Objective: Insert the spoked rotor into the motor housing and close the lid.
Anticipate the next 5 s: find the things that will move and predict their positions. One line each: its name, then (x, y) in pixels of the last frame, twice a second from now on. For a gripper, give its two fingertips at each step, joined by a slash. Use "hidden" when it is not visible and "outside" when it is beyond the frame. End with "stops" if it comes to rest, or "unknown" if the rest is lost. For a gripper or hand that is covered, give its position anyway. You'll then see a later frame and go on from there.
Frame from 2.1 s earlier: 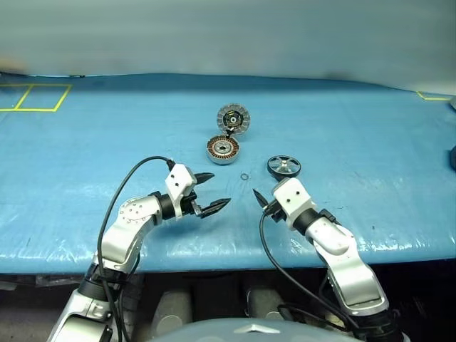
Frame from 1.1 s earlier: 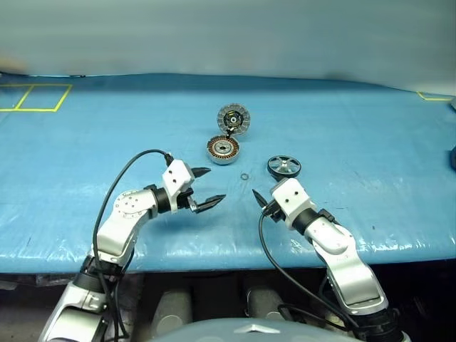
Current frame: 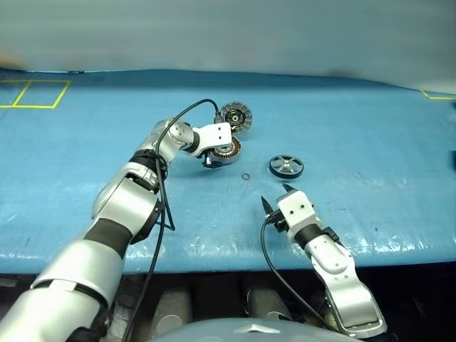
motor housing with copper coils: (224, 149) (225, 148) (225, 147) (222, 149) (223, 169) (226, 191) (225, 197) (223, 208) stops
round ribbed motor lid: (236, 118) (236, 117) (234, 117) (227, 119) (230, 140) (231, 160) (232, 165) (227, 178) stops
left gripper: (229, 139)/(224, 164) (225, 140)/(217, 164) (225, 137)/(221, 160) (224, 140)/(219, 163) (223, 159)/(216, 181) (228, 182)/(221, 205) (227, 192)/(220, 217) (224, 215)/(222, 242) (211, 190)/(212, 216) (197, 188)/(203, 212) (198, 192)/(207, 215)
right gripper: (261, 196)/(283, 184) (266, 200)/(287, 189) (268, 204)/(290, 193) (269, 202)/(291, 190) (266, 200)/(287, 189) (262, 201)/(284, 190) (263, 201)/(284, 190) (260, 201)/(281, 190) (256, 198)/(277, 187) (248, 192)/(266, 181) (240, 189)/(255, 178)

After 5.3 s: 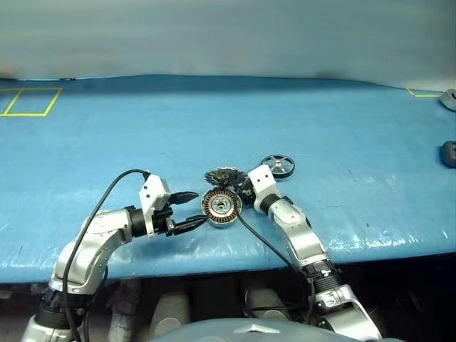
motor housing with copper coils: (221, 207) (222, 207) (222, 207) (221, 207) (221, 207) (221, 207) (219, 208) (218, 208) (217, 208) (212, 209) (211, 209)
round ribbed motor lid: (225, 177) (226, 177) (227, 177) (227, 177) (227, 177) (227, 177) (226, 178) (227, 179) (226, 180) (214, 181) (210, 182)
left gripper: (199, 194)/(209, 217) (201, 193)/(212, 216) (202, 189)/(214, 210) (199, 179)/(209, 199) (197, 175)/(206, 194) (191, 178)/(202, 199) (190, 199)/(203, 220) (191, 197)/(204, 219) (160, 177)/(178, 192) (154, 172)/(173, 185) (157, 171)/(176, 184)
right gripper: (235, 187)/(249, 176) (242, 183)/(250, 175) (249, 181)/(254, 175) (245, 181)/(254, 172) (242, 180)/(254, 167) (238, 184)/(251, 170) (238, 197)/(250, 183) (240, 192)/(255, 180) (238, 188)/(253, 174) (225, 187)/(234, 178) (221, 189)/(228, 182)

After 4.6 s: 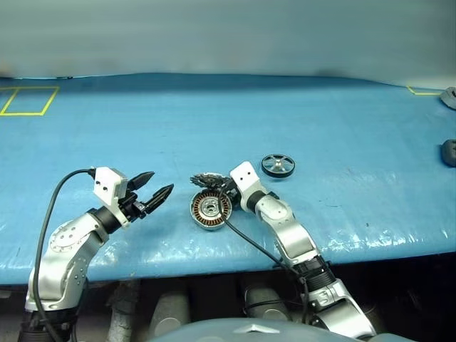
small ring washer: hidden hidden hidden (250, 182) (251, 195) (230, 198) (206, 205) stops
left gripper: (155, 172)/(174, 185) (158, 171)/(177, 184) (160, 170)/(179, 183) (174, 171)/(191, 187) (188, 184)/(200, 205) (189, 196)/(200, 217) (188, 202)/(199, 224) (183, 199)/(196, 220) stops
right gripper: (222, 187)/(229, 179) (220, 190)/(228, 182) (225, 193)/(232, 186) (247, 183)/(255, 179) (248, 197)/(255, 191) (227, 201)/(233, 194) (203, 207)/(209, 202) stops

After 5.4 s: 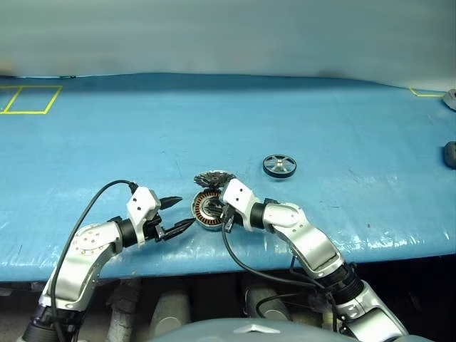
left gripper: (182, 198)/(196, 219) (181, 199)/(195, 219) (181, 199)/(195, 219) (181, 199)/(195, 219) (183, 200)/(196, 220) (185, 198)/(197, 218) (186, 198)/(198, 218) (191, 195)/(204, 215) (198, 190)/(210, 212) (197, 194)/(210, 215) (197, 196)/(210, 216)
right gripper: (205, 208)/(210, 204) (206, 212)/(215, 199) (204, 205)/(209, 200) (208, 205)/(210, 201) (206, 207)/(208, 203) (208, 205)/(211, 202) (207, 206)/(210, 202) (232, 191)/(237, 184) (264, 172)/(272, 160) (279, 170)/(283, 156) (282, 173)/(285, 157)

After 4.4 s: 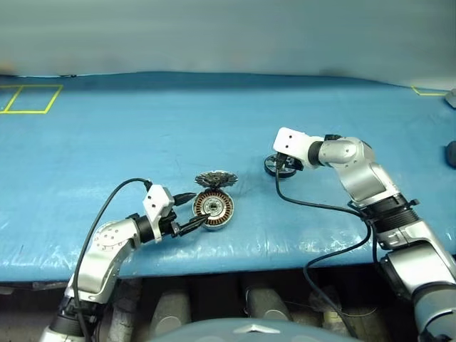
spoked rotor: (281, 166) (281, 166) (282, 169) (280, 172) (278, 186) (271, 203) (259, 209) (246, 209) (230, 205) (221, 202) (218, 203)
left gripper: (197, 194)/(210, 214) (197, 196)/(210, 217) (197, 195)/(210, 216) (197, 195)/(210, 216) (199, 193)/(212, 215) (210, 189)/(219, 212) (218, 187)/(224, 212) (206, 191)/(214, 216) (198, 192)/(208, 216) stops
right gripper: (279, 170)/(282, 155) (283, 172)/(286, 157) (279, 176)/(281, 160) (278, 180)/(280, 163) (277, 196)/(280, 177) (271, 214)/(276, 195) (259, 221)/(265, 201) (246, 221)/(251, 200) (230, 216)/(234, 196) (222, 213)/(226, 193) (220, 214)/(223, 194)

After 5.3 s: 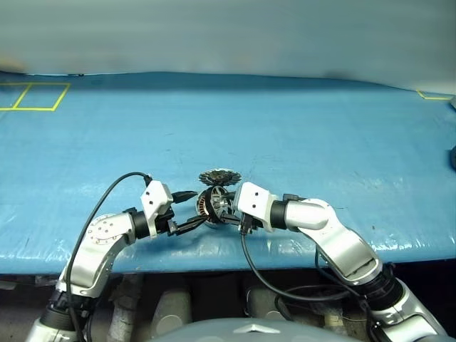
left gripper: (198, 193)/(209, 216) (200, 192)/(211, 215) (201, 192)/(212, 216) (202, 191)/(212, 215) (202, 189)/(213, 211) (204, 185)/(217, 207) (200, 186)/(212, 207) (195, 186)/(208, 207) (194, 186)/(207, 207) (195, 185)/(208, 207) (190, 185)/(202, 205)
right gripper: (221, 217)/(223, 195) (223, 211)/(225, 190) (224, 214)/(226, 191) (222, 218)/(225, 189) (219, 205)/(222, 189) (214, 190)/(218, 186) (212, 192)/(216, 187) (210, 193)/(213, 189) (208, 198)/(211, 194) (206, 203)/(209, 200) (209, 209)/(212, 204)

